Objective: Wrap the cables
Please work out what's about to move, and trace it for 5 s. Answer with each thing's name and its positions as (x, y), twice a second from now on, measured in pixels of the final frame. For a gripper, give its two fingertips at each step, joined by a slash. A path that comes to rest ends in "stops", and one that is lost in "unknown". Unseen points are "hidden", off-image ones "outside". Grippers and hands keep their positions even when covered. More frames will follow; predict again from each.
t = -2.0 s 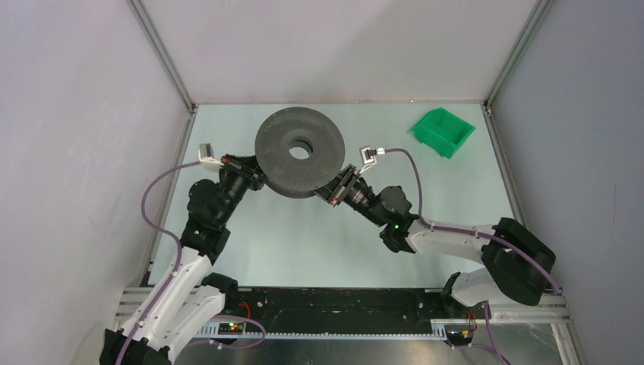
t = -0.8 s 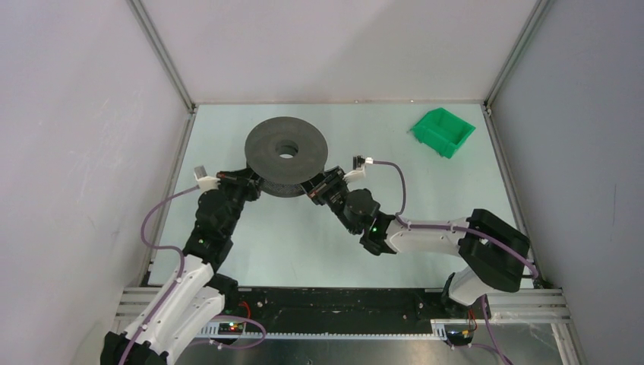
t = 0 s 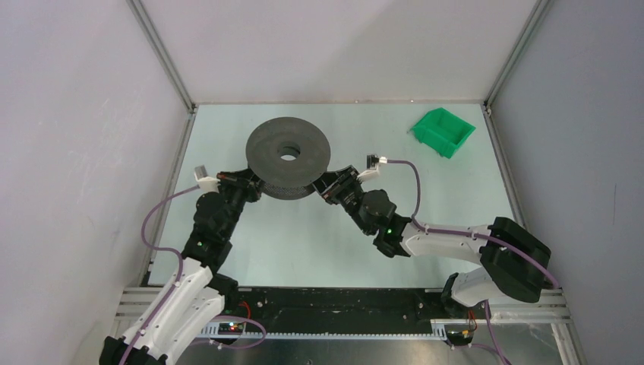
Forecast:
dark grey spool: (288, 157) (288, 157) (288, 157) (288, 156) (288, 152) (288, 145) (288, 138) (292, 139) (297, 139) (303, 141) (314, 153)
thin wire: hidden hidden (319, 186) hidden hidden hidden hidden hidden (350, 139) hidden hidden
robot's left gripper: (268, 162)/(268, 162) (268, 163)/(268, 163) (268, 162)/(268, 162) (270, 161)/(270, 161) (268, 158)/(268, 158) (272, 157)/(272, 157) (275, 154)/(275, 154) (278, 155)/(278, 155) (282, 152)/(282, 152) (285, 152)/(285, 152) (290, 159)/(290, 159)
robot's right gripper: (308, 170)/(310, 172) (312, 171)/(314, 173) (318, 174)/(320, 175) (313, 178)/(313, 178) (303, 160)/(303, 160) (302, 156)/(302, 156) (301, 152)/(301, 152) (301, 158)/(309, 160) (316, 178)/(330, 176) (343, 186)/(356, 173) (380, 161)/(389, 155)

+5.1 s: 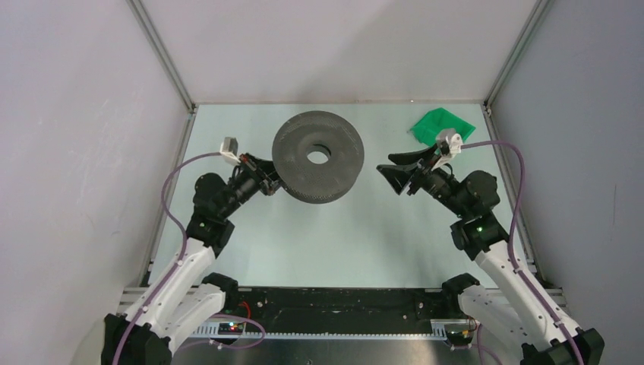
dark grey spool: (318, 157) (325, 170) (331, 181) (331, 175) (323, 161) (317, 151) (311, 146) (307, 141) stops
thin wire: hidden hidden (380, 175) (375, 190) (357, 194) (350, 186) (346, 177) hidden hidden hidden hidden
robot's left gripper: (297, 163)/(297, 163) (310, 177)/(310, 177) (311, 178)/(311, 178) (310, 174)/(310, 174) (300, 161)/(300, 161) (293, 155)/(293, 155) (290, 152)/(290, 152) (285, 150)/(285, 150) stops
robot's right gripper: (378, 165)/(388, 155) (381, 178)/(386, 162) (374, 179)/(377, 167) (379, 195)/(379, 195) (360, 191)/(360, 191) (345, 179)/(345, 179) (339, 173)/(339, 173) (336, 162)/(336, 162) (333, 157)/(333, 157) (323, 158)/(323, 158) (318, 159)/(318, 159)

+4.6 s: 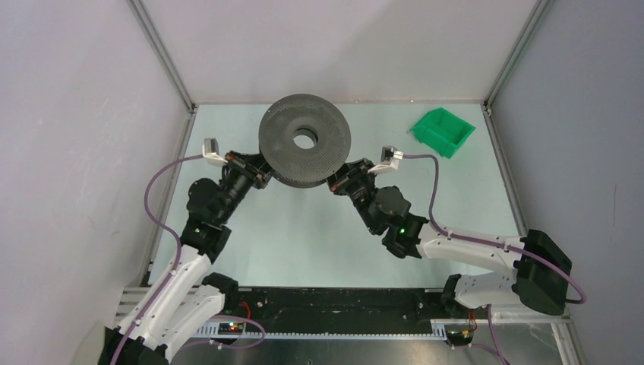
dark grey spool: (305, 140) (304, 141) (302, 142) (303, 143) (311, 146) (324, 153) (329, 159) (328, 160) (325, 162) (323, 164) (321, 167)
robot's left gripper: (284, 150)/(284, 150) (282, 152)/(282, 152) (282, 152)/(282, 152) (282, 152)/(282, 152) (293, 157)/(293, 157) (305, 154)/(305, 154) (313, 157)/(313, 157) (310, 159)/(310, 159) (303, 165)/(305, 163) (297, 171)/(301, 168) (290, 171)/(294, 167)
robot's right gripper: (321, 158)/(321, 158) (319, 159)/(319, 159) (329, 157)/(330, 158) (338, 160)/(341, 162) (372, 163)/(382, 168) (392, 180)/(412, 185) (391, 183)/(414, 187) (397, 179)/(419, 186) (392, 181)/(415, 188) stops

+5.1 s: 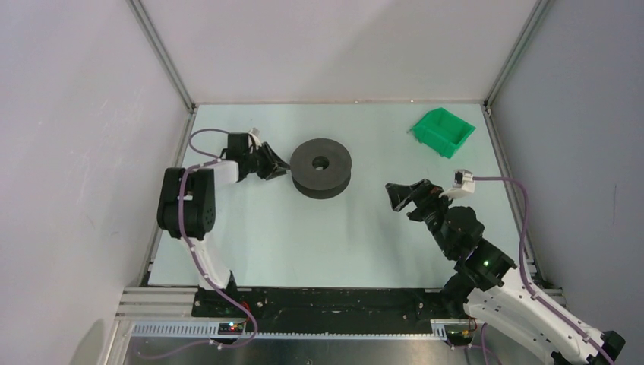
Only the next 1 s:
robot's left gripper: (286, 171)/(291, 167) (272, 164)/(278, 160) (257, 162)/(278, 161)
robot's right gripper: (388, 184)/(410, 190) (388, 194)/(412, 201) (394, 202)/(420, 209)

